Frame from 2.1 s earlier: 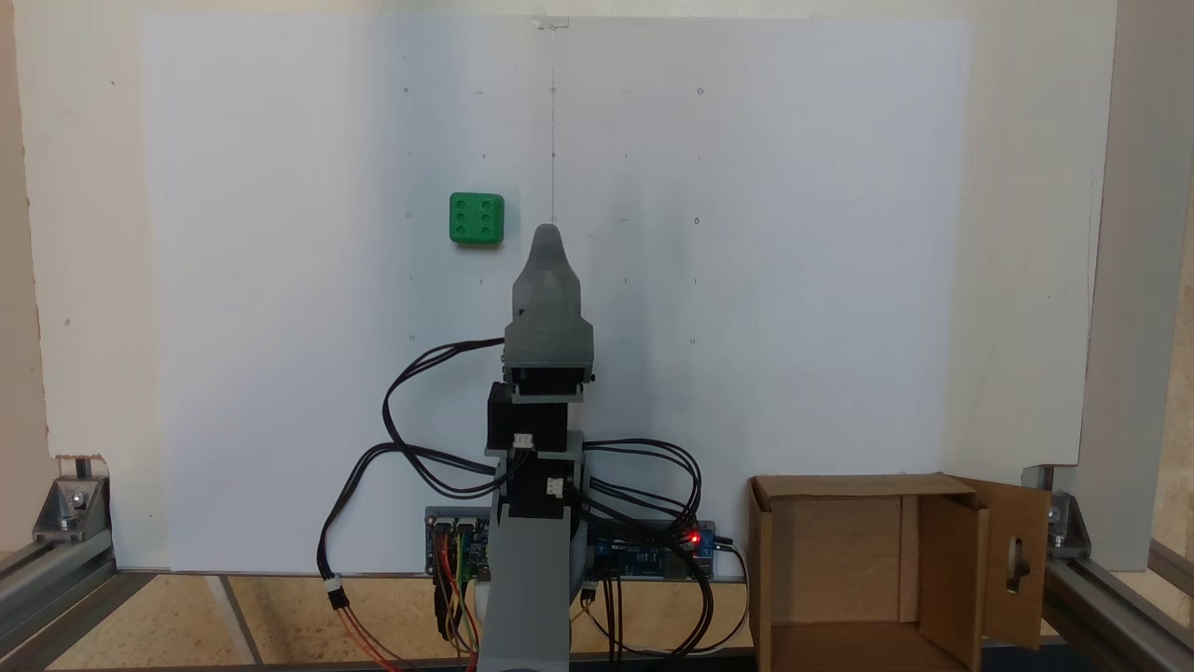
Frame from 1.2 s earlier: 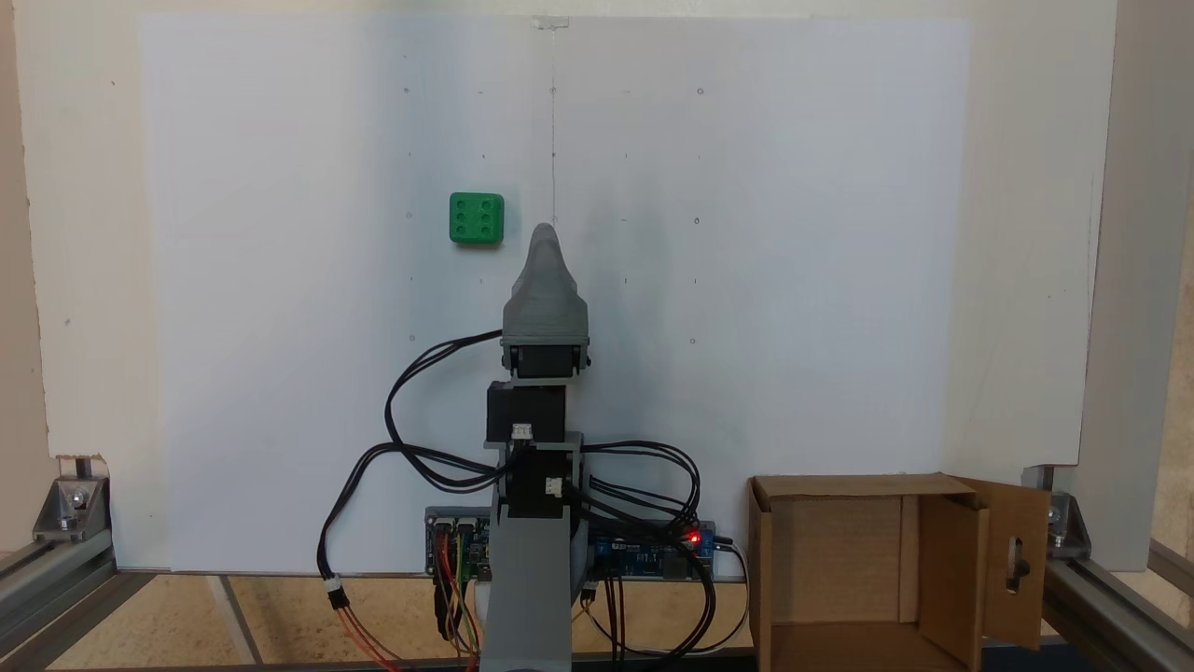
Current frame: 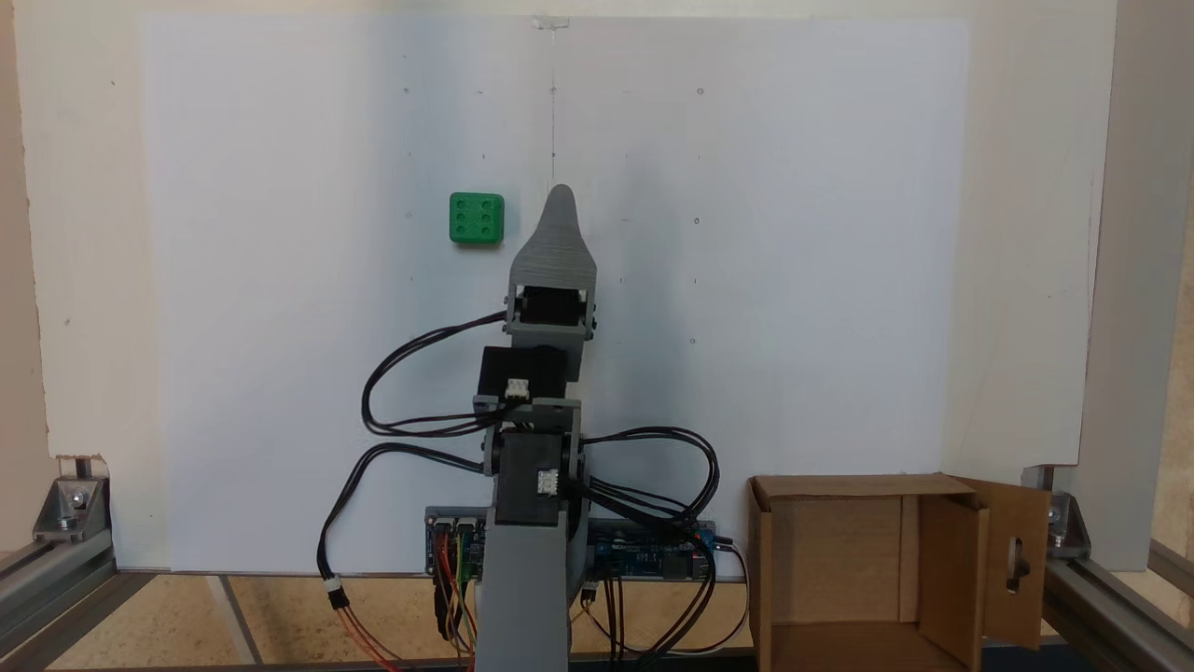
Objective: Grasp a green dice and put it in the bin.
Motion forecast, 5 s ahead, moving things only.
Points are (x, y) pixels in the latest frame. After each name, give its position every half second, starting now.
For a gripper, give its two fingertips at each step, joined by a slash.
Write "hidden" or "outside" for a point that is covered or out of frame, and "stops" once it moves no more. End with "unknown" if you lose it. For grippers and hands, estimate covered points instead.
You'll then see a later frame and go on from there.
gripper: (558, 182)/(550, 233) (523, 241)/(514, 316) (479, 246)/(471, 325) (464, 194)/(455, 271) (469, 174)/(457, 251) (468, 171)/(456, 247) (462, 172)/(452, 249) (462, 168)/(453, 244) (469, 170)/(459, 244) (472, 166)/(462, 238) (491, 170)/(478, 240)

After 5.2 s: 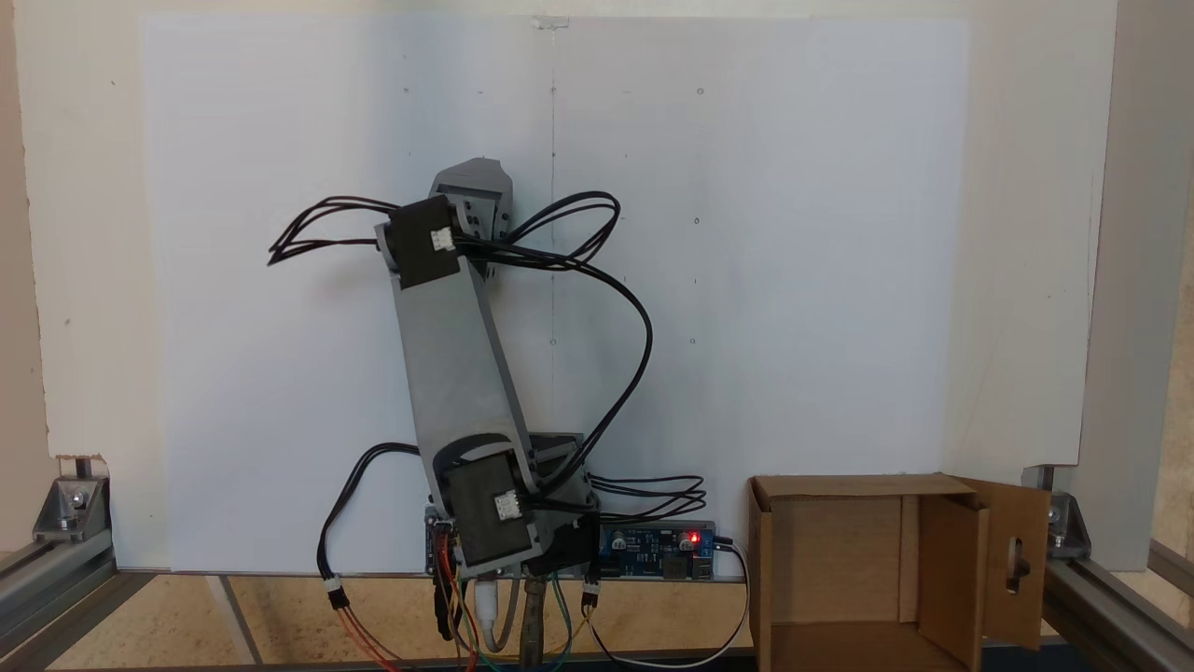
green dice: hidden hidden hidden hidden hidden hidden hidden hidden (753, 364) (864, 591) (884, 588)
gripper: (492, 172)/(480, 241) (489, 171)/(478, 236) (489, 174)/(479, 234) (489, 177)/(480, 234) (490, 177)/(481, 234) (491, 197)/(485, 232) (481, 166)/(473, 206) (509, 174)/(495, 217) (826, 328)/(788, 353) (898, 598)/(854, 595) (902, 574)/(861, 572)

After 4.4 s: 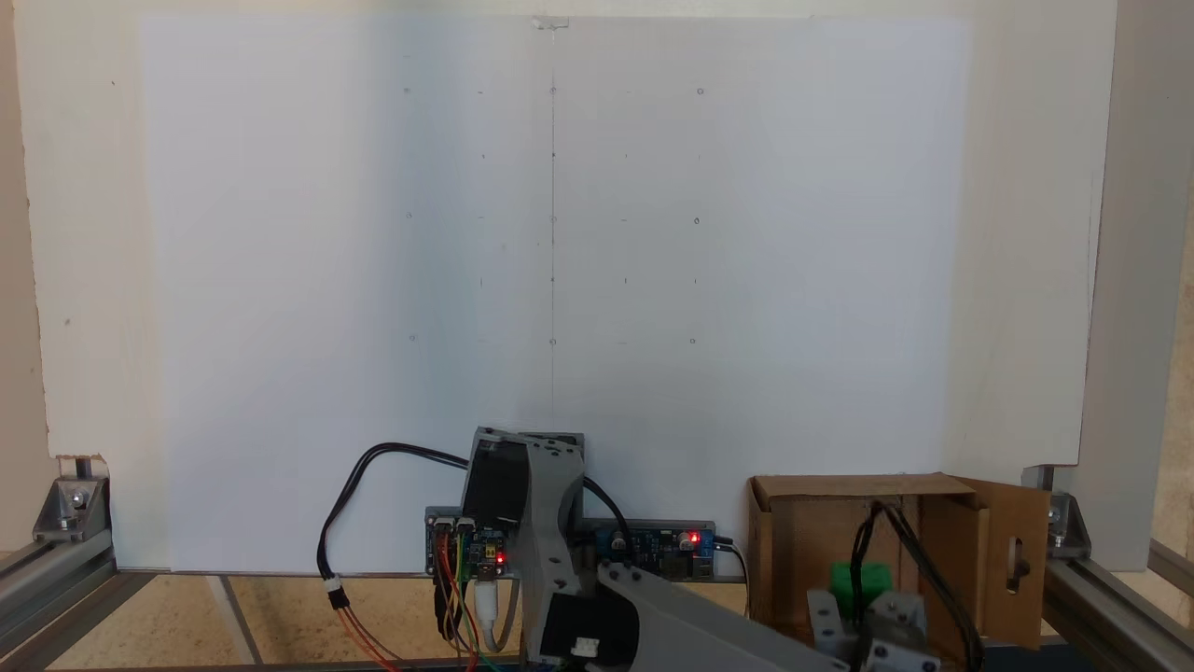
green dice: (860, 592) (880, 589) (899, 586) (887, 580) (875, 574) stops
gripper: (897, 587)/(852, 585) (900, 573)/(859, 571) (920, 590)/(854, 584) (1006, 482)/(905, 470) (688, 101)/(646, 174) (485, 134)/(490, 191) (532, 152)/(528, 178) (556, 200)/(550, 200) (556, 259)/(550, 232) (557, 259)/(551, 239) (558, 261)/(552, 244)

